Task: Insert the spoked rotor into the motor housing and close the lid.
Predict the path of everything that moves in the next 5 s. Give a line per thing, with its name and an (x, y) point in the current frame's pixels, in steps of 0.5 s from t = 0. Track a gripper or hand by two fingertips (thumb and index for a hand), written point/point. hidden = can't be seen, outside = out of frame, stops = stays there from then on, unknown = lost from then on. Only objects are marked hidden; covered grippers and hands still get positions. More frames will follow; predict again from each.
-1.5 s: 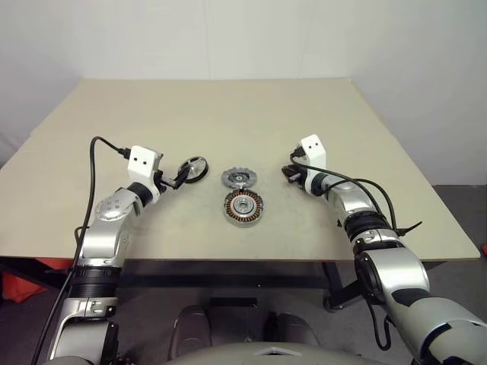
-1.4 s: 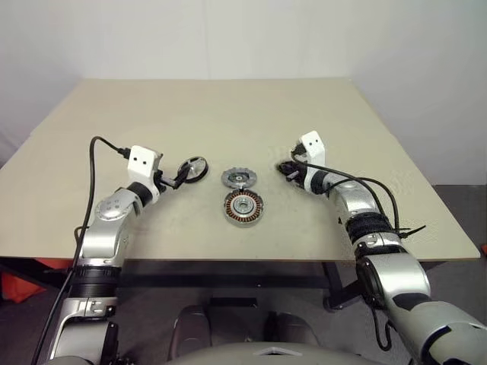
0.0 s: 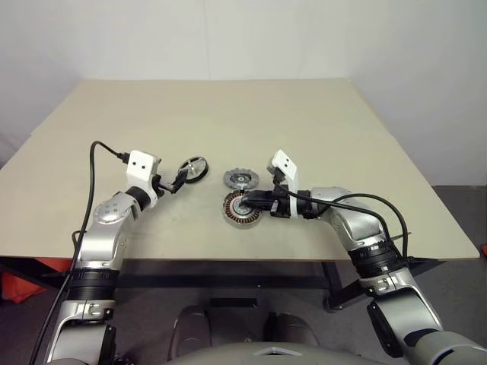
left gripper: (187, 170)/(161, 159) (185, 171)/(158, 161) (184, 171)/(156, 162) (182, 170)/(154, 160) (178, 169)/(149, 159) (176, 168)/(147, 158) (176, 168)/(147, 158) (176, 168)/(147, 158) (175, 168)/(147, 158) (181, 168)/(154, 160) (189, 166)/(167, 167)
right gripper: (241, 202)/(243, 198) (237, 204)/(238, 200) (237, 205)/(239, 201) (238, 207)/(242, 197) (234, 207)/(244, 189) (233, 202)/(243, 185) (237, 202)/(241, 194) (237, 201)/(239, 198) (233, 195)/(236, 192) (236, 184)/(238, 181) (237, 178)/(239, 174)
human hand: outside outside outside outside outside outside outside outside (417, 138)/(409, 139) (425, 137)/(416, 141) (436, 138)/(425, 142)

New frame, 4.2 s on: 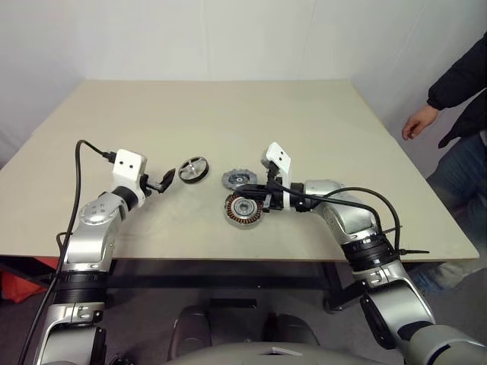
spoked rotor: (193, 170) (194, 170) (195, 169) (196, 169) (199, 168) (202, 162) (206, 155) (229, 166) (253, 190) (253, 201) (252, 205)
left gripper: (175, 168)/(147, 158) (186, 167)/(159, 162) (191, 166)/(173, 170) (196, 164)/(187, 178) (201, 161)/(195, 181) (200, 157)/(196, 171) (199, 152)/(198, 161) (220, 162)/(219, 167) (244, 184)/(242, 189) (245, 194)/(243, 199) (244, 196)/(242, 204)
right gripper: (235, 191)/(237, 188) (236, 179)/(238, 176) (238, 177)/(240, 173) (240, 174)/(242, 171) (241, 172)/(243, 169) (242, 173)/(245, 170) (244, 174)/(246, 171) (268, 164)/(271, 160) (290, 152)/(293, 149) stops
human hand: (412, 137)/(404, 139) (435, 137)/(424, 141) (437, 138)/(426, 143) (439, 140)/(427, 144) (439, 142)/(428, 146) (440, 142)/(430, 146) (441, 141)/(431, 145) (440, 138)/(430, 143) (438, 137)/(427, 142) stops

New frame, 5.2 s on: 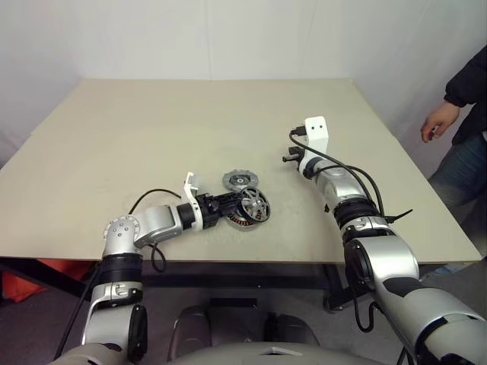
spoked rotor: (253, 205) (259, 207) (262, 207) (262, 207) (263, 207) (261, 204) (261, 203) (259, 203) stops
left gripper: (244, 195)/(241, 205) (228, 185)/(223, 195) (219, 178)/(215, 187) (213, 177)/(209, 186) (188, 168)/(185, 177) (160, 156)/(156, 165) (148, 154)/(145, 164) (150, 157)/(147, 166) (141, 159)/(138, 168) (138, 154)/(135, 163) (133, 147)/(130, 156)
right gripper: (289, 151)/(292, 148) (287, 151)/(290, 148) (280, 160)/(283, 157) (271, 185)/(272, 182) (261, 194)/(262, 191) (247, 185)/(250, 182) (250, 180)/(252, 177) (252, 189)/(254, 185) (240, 197)/(243, 194) (241, 196)/(243, 193) (249, 198)/(251, 195)
human hand: (436, 137)/(425, 142) (438, 137)/(425, 142) (440, 140)/(428, 144) (439, 142)/(428, 147) (441, 144)/(430, 149) (441, 145)/(429, 149) (442, 145)/(431, 149) (443, 150)/(432, 152) (455, 172)/(444, 164) (456, 173)/(444, 166) (443, 161)/(431, 158)

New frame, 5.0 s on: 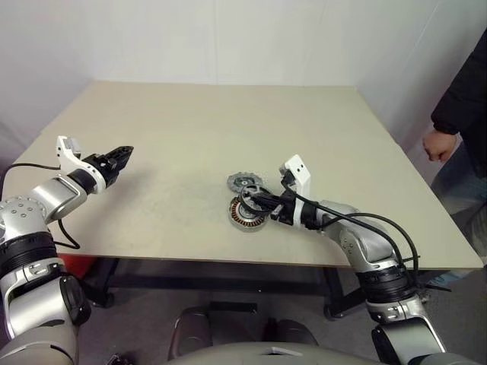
spoked rotor: (256, 200) (257, 197) (249, 195) (251, 195) (252, 195) (251, 195) (249, 190) (249, 194) (249, 206) stops
left gripper: (133, 147)/(130, 156) (135, 150)/(132, 158) (160, 150)/(156, 159) (167, 155)/(163, 165) (174, 160)/(170, 170) (168, 162)/(164, 171) stops
right gripper: (249, 198)/(251, 195) (255, 208)/(257, 205) (266, 202)/(268, 199) (268, 196)/(272, 198) (272, 189)/(279, 198) (256, 195)/(261, 204) (256, 191)/(258, 198) (258, 194)/(260, 199) (257, 204)/(259, 209) (257, 203)/(261, 210) (256, 199)/(263, 212)
human hand: (443, 161)/(431, 158) (451, 159)/(441, 157) outside outside (485, 169)/(484, 163) (485, 167)/(485, 162) outside outside outside outside outside

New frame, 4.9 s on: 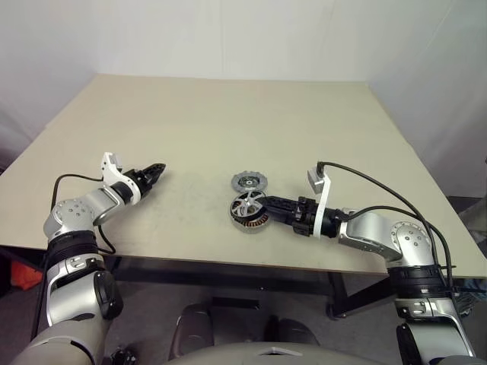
left gripper: (165, 164)/(161, 173) (167, 162)/(163, 171) (171, 163)/(167, 172) (184, 165)/(179, 174) (190, 166)/(185, 175) (185, 166)/(181, 175) (187, 161)/(183, 171) (178, 167)/(174, 178) (174, 173)/(170, 183) stops
right gripper: (256, 199)/(263, 212) (256, 198)/(265, 210) (268, 202)/(273, 209) (263, 197)/(267, 201) (257, 197)/(259, 199) (257, 204)/(258, 205) (288, 203)/(282, 192) (296, 230)/(272, 214) (272, 232)/(253, 220) stops
human hand: outside outside outside outside outside (485, 168)/(483, 164) (485, 167)/(480, 161) (484, 164)/(477, 160) (480, 160)/(471, 157) (480, 160)/(469, 159) (479, 160)/(468, 160)

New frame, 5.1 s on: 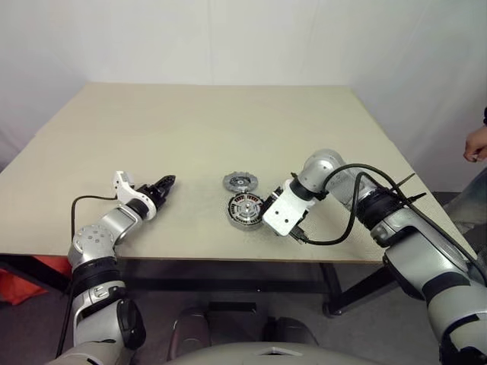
spoked rotor: (247, 208) (247, 208) (248, 209) (245, 208) (224, 198) (223, 190) (221, 187) (227, 183) (226, 185) (225, 186) (220, 186)
motor housing with copper coils: (247, 211) (247, 212) (248, 213) (245, 212) (224, 202) (224, 194) (221, 191) (227, 186) (226, 188) (225, 190) (220, 189)
grey motor lid: (240, 182) (240, 182) (240, 183) (237, 182) (234, 176) hidden (257, 186) (263, 186) (261, 186) (260, 186) (256, 185)
left gripper: (175, 176)/(170, 186) (177, 176)/(173, 187) (180, 176)/(175, 187) (180, 176)/(175, 187) (181, 176)/(177, 187) (177, 180)/(172, 190) (172, 183)/(168, 194) (168, 189)/(164, 200) (170, 186)/(166, 197) (178, 181)/(174, 192) (193, 176)/(188, 186)
right gripper: (272, 230)/(257, 217) (269, 230)/(255, 214) (267, 230)/(253, 211) (261, 228)/(250, 211) (226, 211)/(223, 193) (216, 201)/(217, 189) (207, 193)/(209, 180) (212, 185)/(214, 175) (192, 171)/(194, 165) (210, 147)/(213, 143) (285, 171)/(288, 167)
human hand: (479, 160)/(467, 159) (480, 160)/(469, 159) (481, 160)/(471, 158) (472, 155)/(462, 155) (470, 153)/(460, 153) (477, 156)/(465, 157) (478, 157)/(468, 158) (484, 164)/(476, 161) (485, 163)/(479, 159) (485, 163)/(480, 158) (482, 159)/(473, 157)

